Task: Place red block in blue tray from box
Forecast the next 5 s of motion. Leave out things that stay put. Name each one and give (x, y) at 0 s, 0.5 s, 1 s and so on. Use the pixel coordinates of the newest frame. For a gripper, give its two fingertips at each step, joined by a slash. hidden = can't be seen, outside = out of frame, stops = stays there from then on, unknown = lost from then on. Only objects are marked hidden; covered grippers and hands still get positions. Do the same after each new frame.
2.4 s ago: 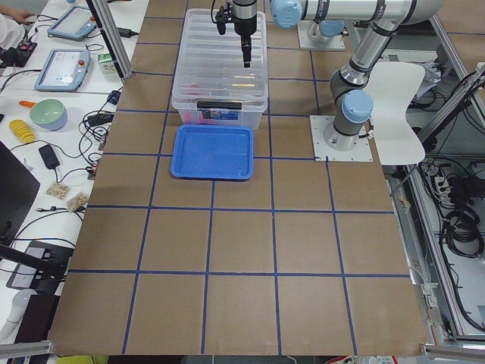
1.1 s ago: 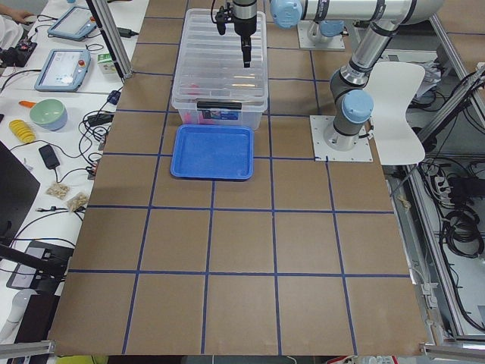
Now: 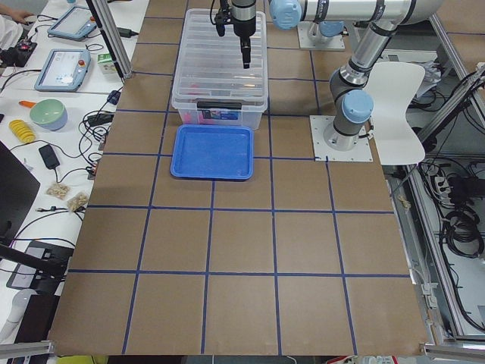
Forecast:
clear plastic box lid: (222, 55) (222, 54) (222, 50) (223, 39) (224, 28) (225, 21) (226, 16) stops
robot's left gripper: (247, 69)/(245, 53) (247, 68)/(245, 52) (252, 68)/(250, 53) (256, 70)/(255, 56) (253, 71)/(252, 56) (245, 74)/(244, 60) (239, 80)/(239, 69) (232, 90)/(233, 80) (226, 95)/(228, 85) (222, 104)/(224, 94) (218, 110)/(221, 101)
robot's right gripper: (226, 17)/(227, 7) (226, 16)/(227, 7) (226, 14)/(226, 4) (226, 8)/outside outside outside outside outside outside outside outside

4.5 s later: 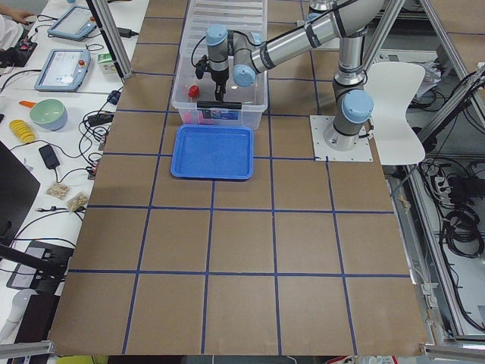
red block: hidden hidden hidden hidden hidden (207, 76) (205, 105) (206, 128) (208, 148) (209, 151) (209, 152)
robot's left gripper: (222, 104)/(224, 94) (218, 110)/(221, 101) (218, 113)/(221, 104) (216, 109)/(217, 104) (210, 91)/(212, 86) (214, 77)/(215, 72) (213, 109)/(213, 103) (213, 139)/(213, 132) (215, 151)/(215, 145) (215, 155)/(215, 149) (215, 156)/(215, 150)

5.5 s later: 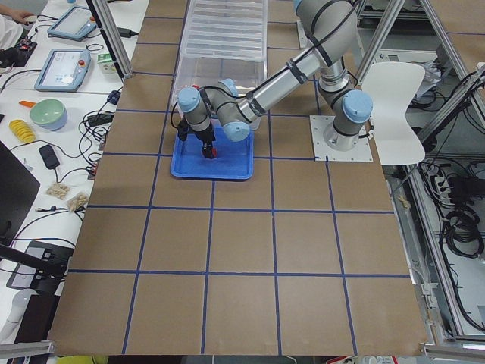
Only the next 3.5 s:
clear plastic box lid: (226, 14) (225, 21) (225, 28) (224, 37) (223, 49) (222, 55) stops
robot's left gripper: (213, 157)/(214, 142) (207, 146)/(209, 128) (212, 114)/(212, 97) (227, 68)/(226, 53) (238, 61)/(238, 46) (242, 65)/(242, 50) stops
robot's right gripper: outside outside outside (235, 4)/outside (233, 11)/(236, 0) (232, 13)/(235, 2) (229, 0)/outside outside

